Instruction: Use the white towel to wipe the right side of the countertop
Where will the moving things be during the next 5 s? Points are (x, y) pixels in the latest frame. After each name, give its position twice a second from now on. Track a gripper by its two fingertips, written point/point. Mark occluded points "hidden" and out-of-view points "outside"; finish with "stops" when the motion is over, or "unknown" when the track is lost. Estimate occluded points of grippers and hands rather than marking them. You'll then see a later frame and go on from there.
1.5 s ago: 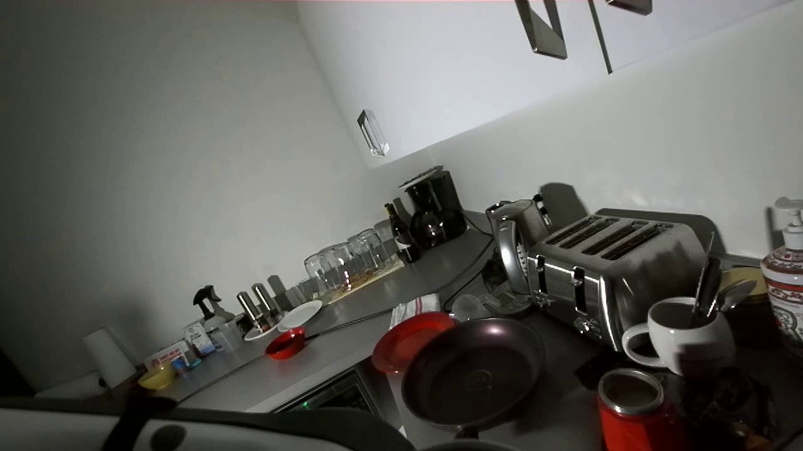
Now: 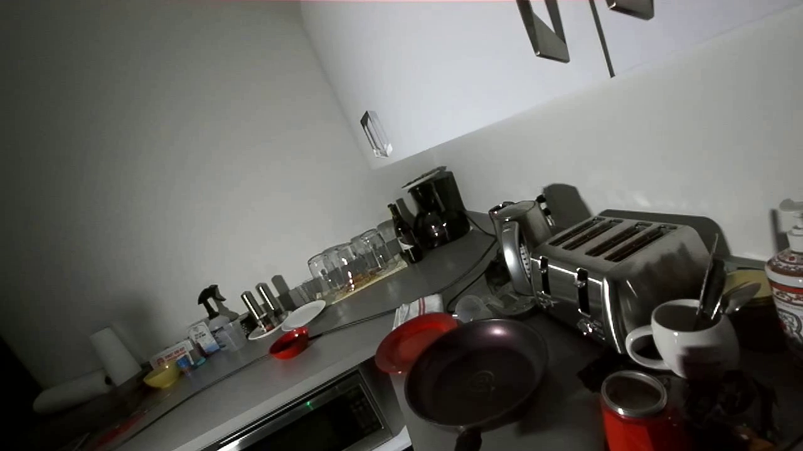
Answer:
gripper: outside outside outside outside outside outside outside outside outside outside (529, 450)/(524, 444)

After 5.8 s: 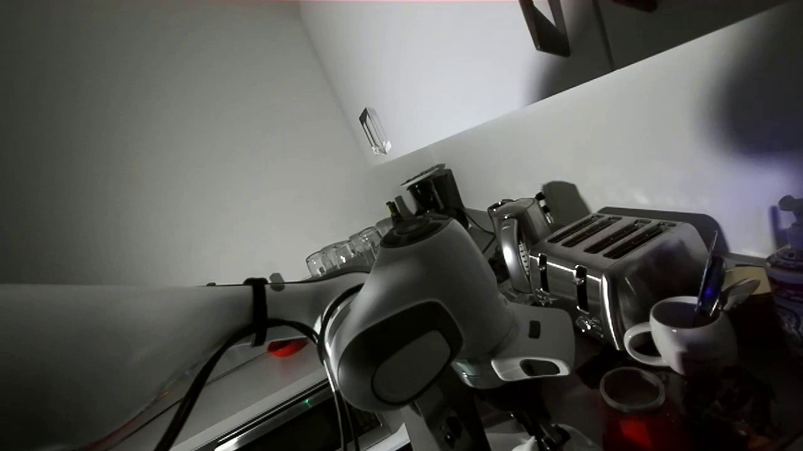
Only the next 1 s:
white towel: (542, 441) (566, 443) (580, 445)
gripper: outside/(554, 450) outside/(542, 424) (552, 437)/(504, 391)

